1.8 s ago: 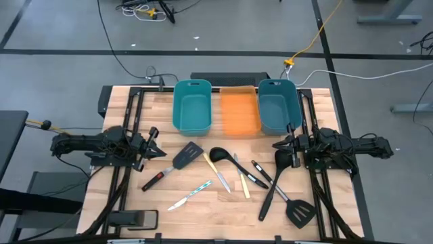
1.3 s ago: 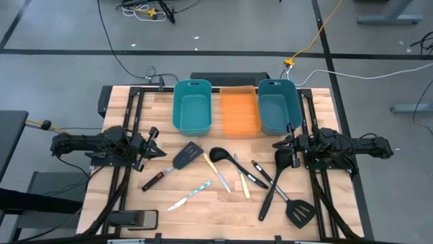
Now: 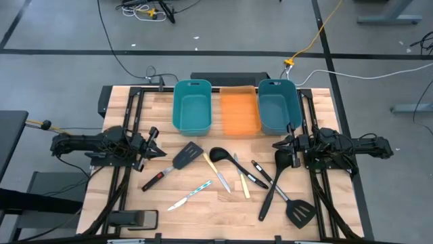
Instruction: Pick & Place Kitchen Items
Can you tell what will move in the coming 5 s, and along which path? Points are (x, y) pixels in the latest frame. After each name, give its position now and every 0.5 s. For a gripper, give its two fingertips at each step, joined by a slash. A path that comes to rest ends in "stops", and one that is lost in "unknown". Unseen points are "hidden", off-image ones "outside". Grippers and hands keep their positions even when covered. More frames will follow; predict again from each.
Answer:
robot's left gripper: (167, 155)/(167, 156) (167, 155)/(167, 156) (167, 155)/(167, 156) (167, 155)/(167, 156) (167, 155)/(167, 156) (167, 154)/(167, 155) (168, 152)/(168, 152) (168, 147)/(168, 148) (168, 142)/(168, 142) (167, 140)/(167, 140) (165, 136)/(165, 136)
robot's right gripper: (272, 147)/(272, 145) (272, 147)/(272, 145) (272, 147)/(272, 145) (272, 147)/(272, 145) (272, 147)/(272, 145) (272, 147)/(272, 145) (272, 140)/(272, 138) (272, 139)/(272, 138) (273, 139)/(272, 138) (273, 138)/(273, 138) (279, 131)/(279, 131)

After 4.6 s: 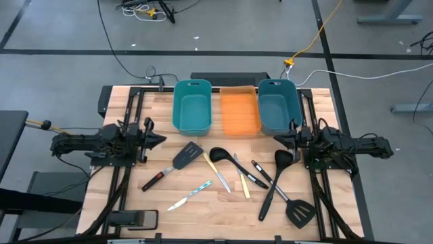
robot's left gripper: (167, 138)/(167, 139) (164, 135)/(164, 135) (163, 128)/(163, 128) (159, 118)/(159, 118) (158, 115)/(158, 115) (161, 126)/(161, 126) (161, 131)/(161, 131) (167, 138)/(167, 138) (159, 139)/(159, 139) (157, 144)/(157, 144) (160, 150)/(160, 151)
robot's right gripper: (274, 137)/(274, 137) (279, 131)/(279, 131) (280, 125)/(280, 125) (286, 116)/(286, 116) (287, 110)/(287, 110) (283, 115)/(283, 114) stops

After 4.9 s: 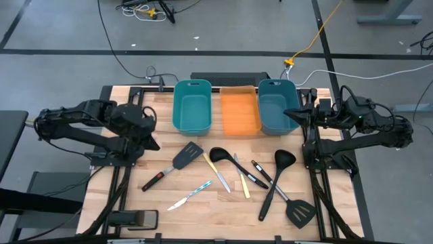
robot's left gripper: (159, 149)/(159, 150) (163, 150)/(163, 153) (160, 152)/(162, 159) (158, 157)/(161, 168) (157, 157)/(162, 169) (153, 165)/(158, 177) (152, 165)/(157, 177) (150, 168)/(156, 180) (152, 171)/(158, 181) (154, 173)/(160, 184) (155, 173)/(161, 184)

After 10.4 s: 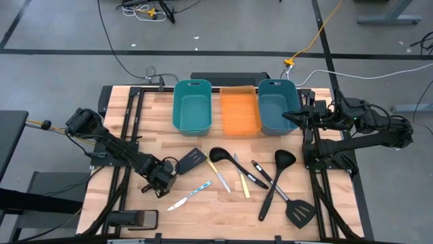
black slotted spatula with red-trimmed handle: (175, 169) (175, 167) (178, 166) (184, 160) (190, 151) (194, 139) (197, 126) (199, 114) (200, 103) (198, 91) (198, 86)
robot's left gripper: (157, 180)/(159, 184) (157, 179)/(159, 184) (161, 178)/(162, 183) (166, 172)/(167, 176) (173, 163)/(174, 168) (181, 151)/(181, 155) (187, 137)/(188, 142) (195, 126)/(195, 131) (199, 121)/(200, 126) (199, 111)/(199, 116) (200, 107)/(200, 113)

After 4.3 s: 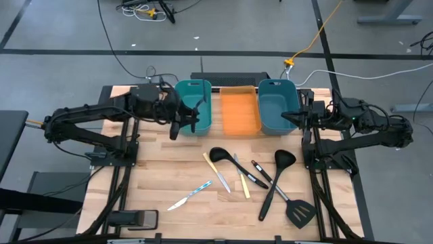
black slotted spatula with red-trimmed handle: (199, 95) (196, 86) (202, 85) (207, 85) (206, 79) (204, 73) (206, 73) (209, 76) (211, 78) (214, 80) (214, 81)
robot's left gripper: (199, 114)/(200, 120) (198, 107)/(199, 113) (206, 107)/(206, 113) (212, 108)/(212, 113) (211, 104)/(211, 110) (208, 95)/(209, 101) (211, 97)/(211, 103) (215, 101)/(215, 107) (217, 103)/(217, 109) stops
robot's right gripper: (280, 115)/(280, 115) (280, 115)/(280, 115) (280, 115)/(280, 115) (280, 115)/(280, 115) (280, 115)/(280, 115) (280, 115)/(280, 115) (276, 113)/(276, 113) (267, 110)/(267, 110) (262, 107)/(262, 107) (260, 101)/(260, 101) (246, 104)/(246, 103)

